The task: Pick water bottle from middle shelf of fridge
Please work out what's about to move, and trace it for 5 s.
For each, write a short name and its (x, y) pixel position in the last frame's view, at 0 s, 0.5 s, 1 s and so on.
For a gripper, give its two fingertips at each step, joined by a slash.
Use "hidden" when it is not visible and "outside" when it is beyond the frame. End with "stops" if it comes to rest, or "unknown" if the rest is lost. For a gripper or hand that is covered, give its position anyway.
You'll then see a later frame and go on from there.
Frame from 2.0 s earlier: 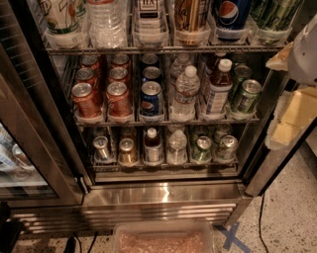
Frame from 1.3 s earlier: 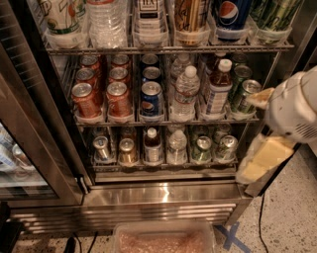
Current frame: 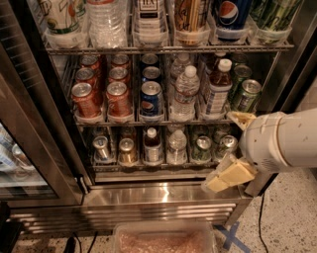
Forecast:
robot gripper: (204, 188)/(227, 115) (188, 179)/(221, 118) (180, 157)/(214, 118) (186, 143)/(219, 113) (186, 137)/(222, 110) (183, 132)/(223, 105) (181, 123)/(217, 101) (178, 121)/(208, 103) (176, 117)/(205, 101) (175, 112)/(204, 97) (173, 107)/(204, 93)

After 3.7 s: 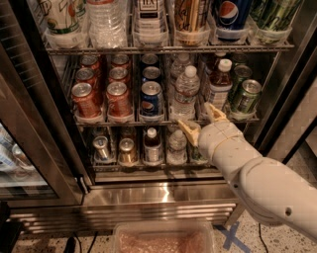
clear water bottle: (185, 94) (185, 94) (185, 94) (185, 94) (184, 93) (182, 92) (183, 92) (185, 93) (191, 85) (193, 76) (192, 68)
clear water bottle: (179, 79) (179, 79) (179, 79) (179, 79) (178, 78) (178, 76) (178, 77) (179, 79) (179, 84) (178, 89) (176, 92)
robot gripper: (177, 120)/(206, 103) (176, 115)/(205, 100) (174, 110)/(204, 96) (172, 106)/(202, 93) (170, 102)/(199, 91) (167, 99)/(196, 89) (168, 97)/(196, 88) (169, 97)/(198, 88) (174, 90)/(205, 82) (175, 85)/(205, 75) (172, 81)/(201, 70)

